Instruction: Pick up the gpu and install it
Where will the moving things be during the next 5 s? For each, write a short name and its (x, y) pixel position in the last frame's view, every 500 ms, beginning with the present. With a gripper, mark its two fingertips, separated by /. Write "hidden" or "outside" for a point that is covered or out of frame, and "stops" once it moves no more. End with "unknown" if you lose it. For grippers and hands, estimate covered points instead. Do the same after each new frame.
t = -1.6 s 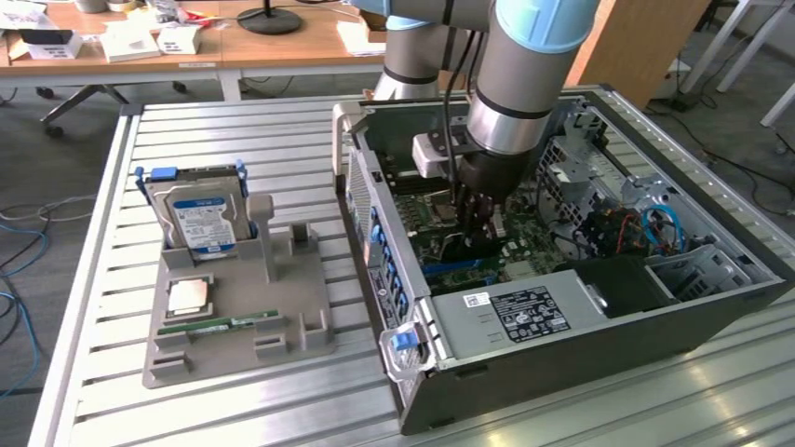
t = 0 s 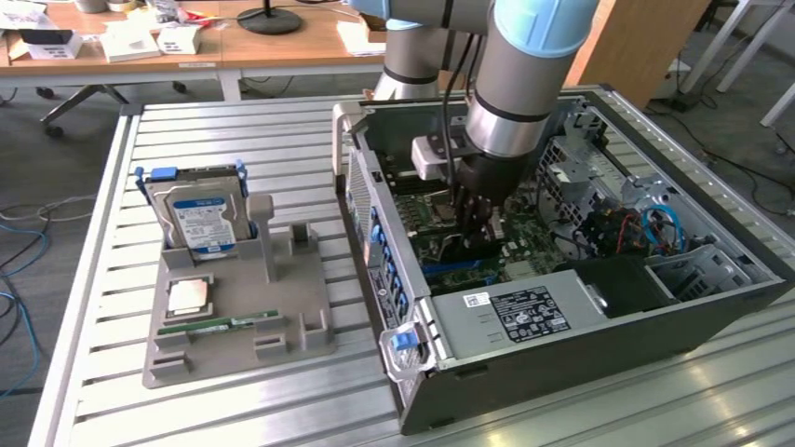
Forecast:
gripper: (459, 238)/(463, 248) (458, 239)/(462, 249) (458, 239)/(462, 249) (458, 239)/(462, 249) (458, 239)/(462, 249) (458, 237)/(464, 251) (458, 236)/(464, 250) (460, 229)/(466, 243) (463, 220)/(469, 234) (466, 211)/(473, 225) (468, 203)/(475, 218)

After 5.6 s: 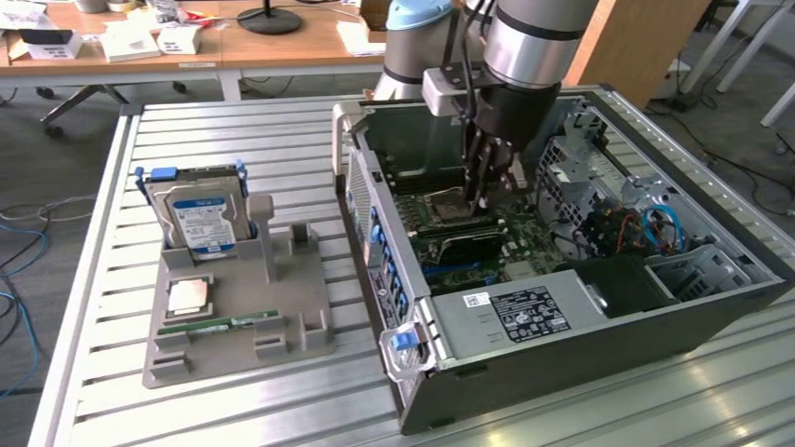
gripper: (470, 198)/(477, 212) (470, 196)/(478, 211) (470, 196)/(478, 211) (470, 196)/(478, 211) (472, 201)/(475, 207) (474, 203)/(474, 204) (474, 203)/(474, 204) (474, 203)/(474, 204) (473, 204)/(473, 205) (465, 208)/(465, 208) (463, 213)/(463, 213)

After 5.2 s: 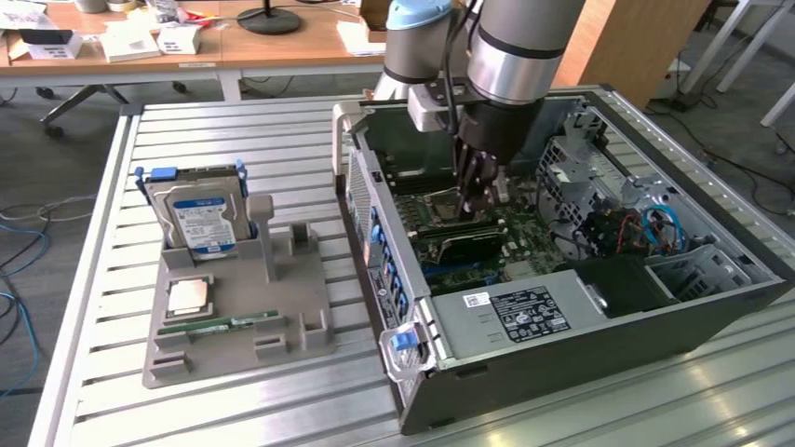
gripper: (463, 215)/(463, 215) (461, 219)/(461, 220) (461, 221)/(461, 221) (460, 224)/(460, 224) (459, 227)/(459, 227) stops

